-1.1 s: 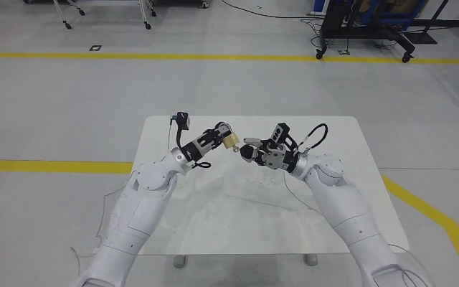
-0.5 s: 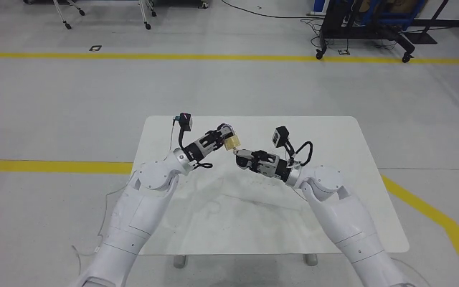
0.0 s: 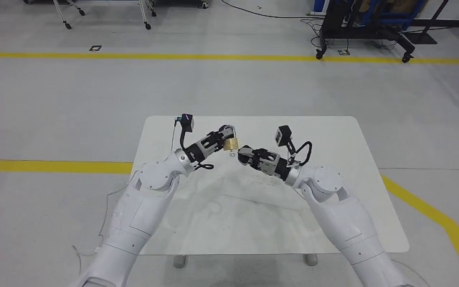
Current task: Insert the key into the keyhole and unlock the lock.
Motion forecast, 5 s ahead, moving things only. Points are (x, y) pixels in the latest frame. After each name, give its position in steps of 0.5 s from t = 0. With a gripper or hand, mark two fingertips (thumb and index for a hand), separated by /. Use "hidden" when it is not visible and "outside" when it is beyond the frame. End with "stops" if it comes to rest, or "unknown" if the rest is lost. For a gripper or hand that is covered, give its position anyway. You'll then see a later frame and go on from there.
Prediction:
brass padlock: (230, 141) (230, 141) (233, 145) (235, 147) (234, 145) (232, 143) (232, 142) (234, 139) (243, 135) (243, 137) (243, 148)
small silver key: (232, 153) (232, 153) (234, 156) (233, 158) (230, 157) (229, 155) (230, 154) (238, 149) (254, 141) (254, 144) (252, 157)
hand on the left: (233, 132)/(229, 134) (233, 132)/(229, 134) (236, 136)/(233, 137) (238, 138)/(235, 140) (237, 136)/(234, 138) (235, 135)/(232, 137) (234, 133)/(231, 135) (235, 132)/(232, 135) (237, 134)/(236, 136) (237, 135)/(236, 138) (240, 141)/(239, 144)
hand on the right: (239, 151)/(240, 156) (239, 148)/(240, 154) (239, 148)/(239, 155) (239, 152)/(240, 158) (239, 155)/(241, 161) (236, 157)/(238, 163) (227, 157)/(228, 163) (235, 150)/(237, 154) (253, 141)/(253, 145) (256, 140)/(255, 148) (275, 131)/(263, 157)
robot's left gripper: (234, 128)/(234, 128) (234, 128)/(234, 128) (239, 132)/(239, 132) (241, 135)/(241, 135) (240, 134)/(240, 134) (237, 131)/(237, 131) (236, 131)/(236, 131) (237, 130)/(237, 130) (238, 132)/(238, 132) (237, 131)/(238, 131) (241, 139)/(241, 139)
robot's right gripper: (238, 150)/(238, 151) (238, 148)/(238, 150) (240, 147)/(240, 155) (238, 152)/(239, 153) (240, 156)/(240, 156) (237, 157)/(237, 165) (225, 156)/(225, 163) (234, 149)/(234, 149) (252, 139)/(252, 139) (252, 142)/(251, 142) (286, 126)/(266, 158)

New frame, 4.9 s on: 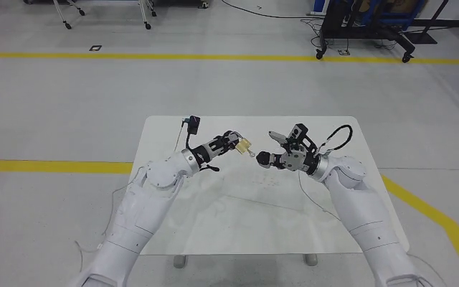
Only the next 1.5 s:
brass padlock: (242, 144) (250, 164) (246, 173) (246, 173)
small silver key: (251, 153) (256, 174) (248, 182) (250, 182)
hand on the left: (237, 137)/(237, 140) (248, 156)/(248, 160) (256, 157)/(246, 161) (253, 128)/(241, 134)
hand on the right: (270, 133)/(259, 157) (298, 126)/(278, 154) (303, 124)/(282, 154) (303, 124)/(282, 154)
robot's left gripper: (239, 135)/(239, 135) (252, 159)/(252, 158) (243, 167)/(264, 161) (226, 133)/(248, 116)
robot's right gripper: (271, 131)/(257, 159) (306, 122)/(279, 155) stops

